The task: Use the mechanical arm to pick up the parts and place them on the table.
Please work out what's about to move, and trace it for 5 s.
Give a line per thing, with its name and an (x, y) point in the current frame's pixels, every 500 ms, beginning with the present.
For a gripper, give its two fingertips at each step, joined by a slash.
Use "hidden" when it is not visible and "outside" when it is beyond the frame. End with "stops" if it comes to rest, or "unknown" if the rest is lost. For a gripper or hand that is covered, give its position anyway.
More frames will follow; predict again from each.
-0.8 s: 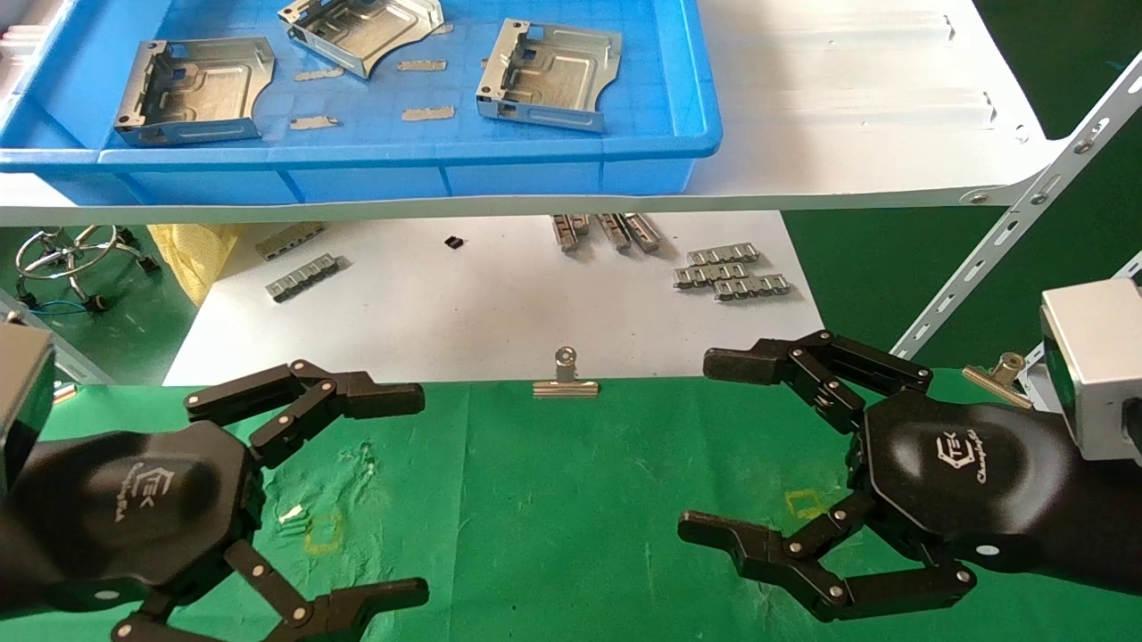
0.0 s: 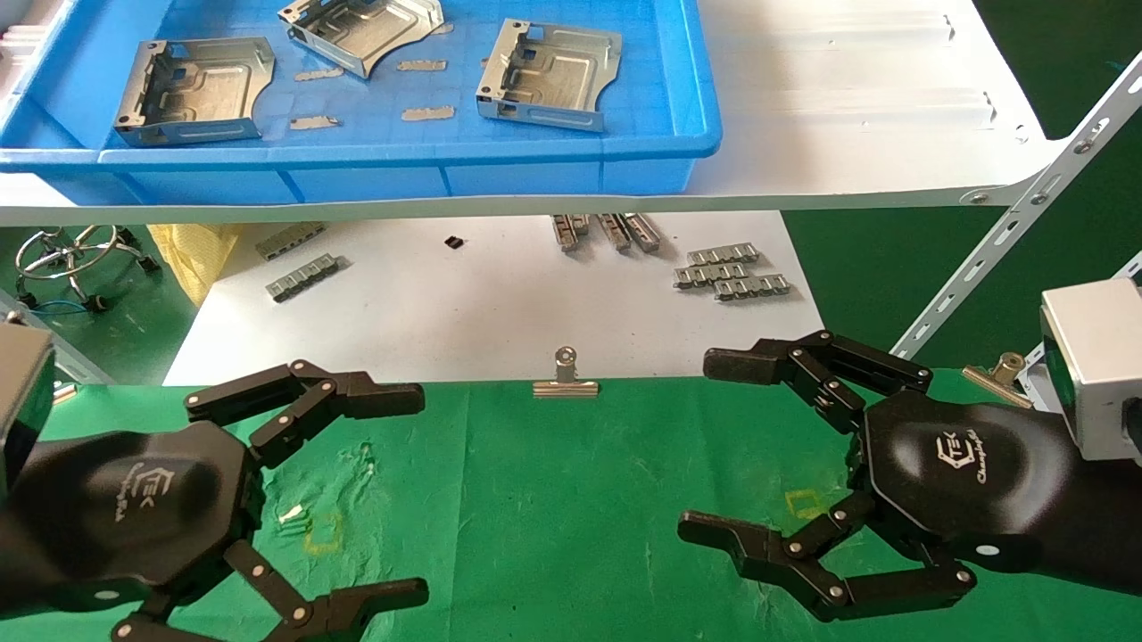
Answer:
silver metal bracket: (362, 25) (362, 25) (362, 25) (362, 25) (362, 25) (362, 25) (362, 25) (362, 25) (369, 25) (346, 2) (384, 37)
robot's left gripper: (420, 572)/(418, 414) (420, 572)/(418, 414) (420, 572)/(418, 414) (421, 489)/(410, 353) (386, 34)/outside outside (380, 10)/outside (365, 18)/outside (342, 5)/outside outside outside
robot's right gripper: (746, 505)/(754, 379) (743, 501)/(751, 381) (731, 480)/(738, 393) (722, 451)/(725, 414) (721, 436)/(722, 428) (721, 435)/(722, 429) (721, 435)/(722, 429) (721, 435)/(722, 429) (721, 435)/(722, 428) (721, 445)/(724, 419) (728, 474)/(735, 397)

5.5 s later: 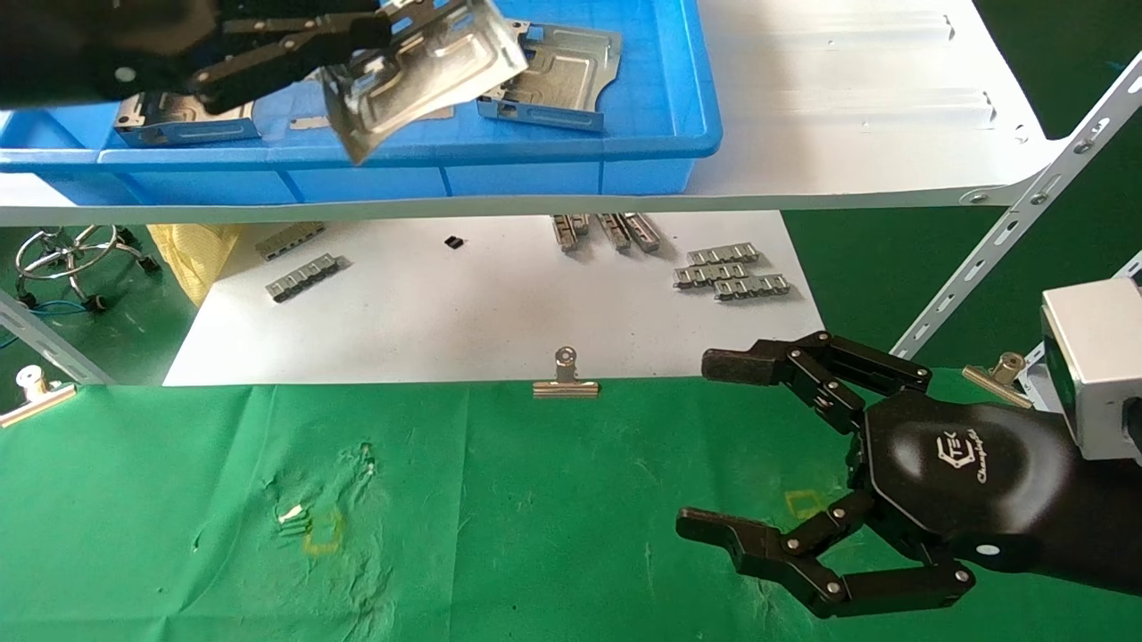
silver metal bracket: (421, 71) (342, 205) (323, 379) (322, 503) (321, 533) stops
robot's left gripper: (372, 23)/(366, 10) (327, 175)/(323, 162) (328, 360)/(328, 350) (330, 467)/(332, 458) (320, 478)/(323, 467) (321, 445)/(319, 414) (316, 431)/(298, 373) (337, 437)/(317, 362) (371, 438)/(352, 353) (395, 457)/(380, 356) (413, 519)/(406, 386)

